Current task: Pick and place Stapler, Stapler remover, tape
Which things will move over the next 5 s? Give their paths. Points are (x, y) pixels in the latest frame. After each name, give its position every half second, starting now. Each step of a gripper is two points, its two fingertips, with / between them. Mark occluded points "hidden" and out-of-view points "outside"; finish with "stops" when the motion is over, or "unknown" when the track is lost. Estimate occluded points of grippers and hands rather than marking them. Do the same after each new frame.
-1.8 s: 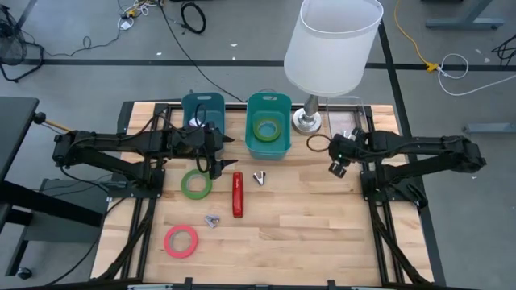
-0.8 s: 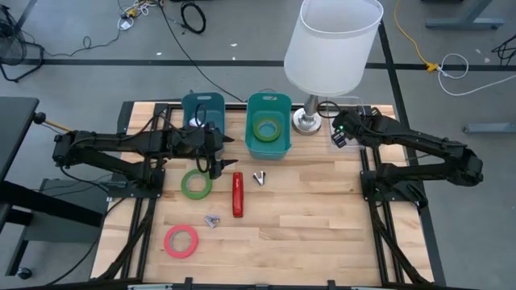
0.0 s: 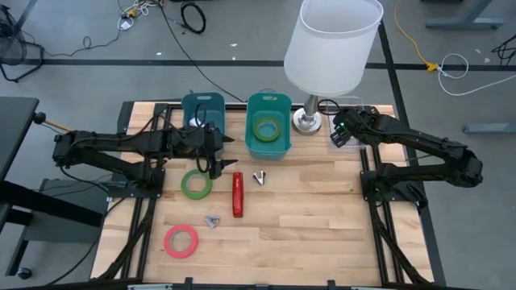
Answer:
robot's left gripper: (235, 141)/(238, 160) (235, 141)/(238, 160) (235, 141)/(238, 160) (236, 144)/(238, 163) (237, 159)/(238, 179) (243, 181)/(244, 200) (245, 177)/(249, 196) (241, 173)/(252, 187) (229, 178)/(246, 185) (228, 184)/(244, 190) (231, 186)/(247, 192)
robot's right gripper: (342, 127)/(354, 119) (331, 130)/(342, 121) (317, 140)/(323, 131) (310, 161)/(314, 151) (306, 163)/(311, 152) (307, 166)/(311, 155) stops

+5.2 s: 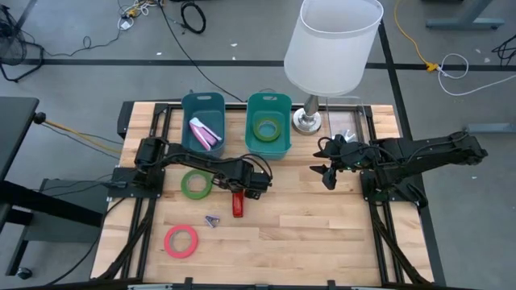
red stapler: (238, 194) (238, 194) (237, 194) (238, 186) (238, 175) (222, 130) (207, 106) (207, 114) (211, 124) stops
robot's left gripper: (232, 186)/(246, 191) (234, 187)/(243, 191) (235, 189)/(243, 192) (236, 192)/(243, 196) (235, 166)/(242, 168) (215, 119)/(223, 119) (200, 101)/(208, 100) (203, 110)/(210, 110) (207, 119)/(215, 120) (205, 119)/(216, 121) (209, 119)/(220, 121)
robot's right gripper: (309, 167)/(313, 156) (309, 167)/(313, 156) (309, 167)/(313, 156) (309, 167)/(313, 156) (309, 164)/(313, 153) (306, 163)/(310, 151) (305, 164)/(309, 151) (306, 159)/(311, 148) stops

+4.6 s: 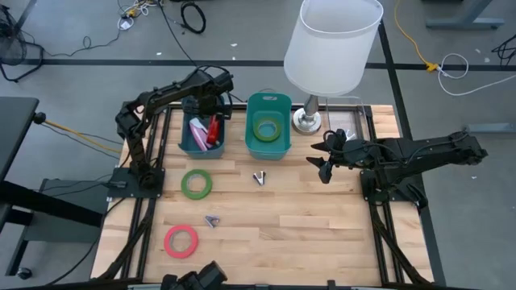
robot's left gripper: (205, 119)/(217, 121) (209, 119)/(221, 122) (219, 138)/(229, 144) (217, 146)/(229, 151) (212, 170)/(221, 179) (213, 182)/(218, 195) (208, 186)/(213, 204) (202, 189)/(207, 206) (198, 190)/(202, 205) (198, 190)/(201, 200) (198, 194)/(199, 199)

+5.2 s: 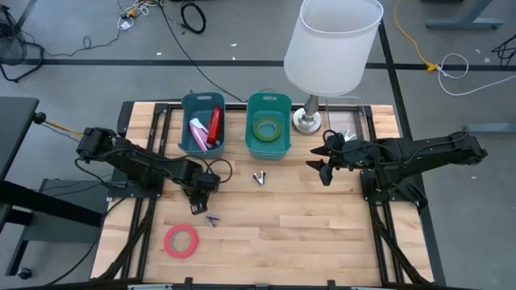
green tape roll: hidden hidden (242, 142) (249, 124) (264, 124) (269, 123) (271, 120) (272, 121) (272, 128) (275, 139) (273, 141)
robot's left gripper: (200, 196)/(201, 201) (222, 186)/(223, 191) (241, 158)/(242, 162) (255, 133)/(256, 138) (268, 135)/(269, 139) (275, 134)/(276, 139) (277, 128)/(278, 133) (277, 127)/(278, 132) (273, 121)/(276, 132) (270, 121)/(275, 135) (262, 131)/(265, 146)

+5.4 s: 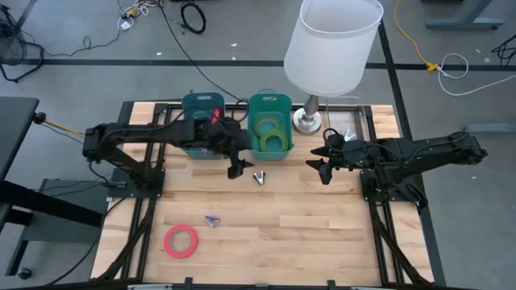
robot's left gripper: (253, 149)/(254, 165) (228, 184)/(222, 200) (213, 202)/(204, 214) (202, 211)/(190, 221) (194, 227)/(180, 237) (189, 230)/(178, 241) (189, 225)/(181, 237) (190, 222)/(184, 235) stops
robot's right gripper: (305, 162)/(311, 152) (305, 161)/(311, 152) (303, 163)/(309, 153) (296, 168)/(301, 160) (292, 167)/(296, 157) stops

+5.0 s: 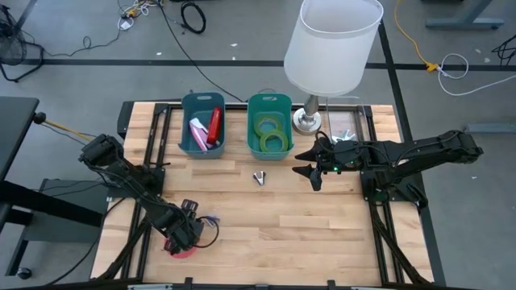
red tape roll: (181, 241) (181, 242) (183, 247) (199, 241) (221, 214) (239, 177) (252, 149) (260, 134) (268, 120) (271, 124) (274, 132)
robot's left gripper: (192, 224)/(187, 237) (191, 227)/(188, 234) (192, 232)/(189, 237) (208, 228)/(205, 233) (225, 200)/(224, 205) (241, 161)/(241, 166) (251, 123)/(252, 128) (255, 99)/(257, 103) (265, 103)/(267, 108) (263, 100)/(268, 108) (261, 97)/(269, 110)
robot's right gripper: (292, 169)/(295, 158) (292, 169)/(295, 158) (292, 169)/(295, 158) (292, 169)/(295, 158) (292, 173)/(294, 162) (292, 173)/(294, 162) (292, 169)/(295, 158) (292, 159)/(297, 150) stops

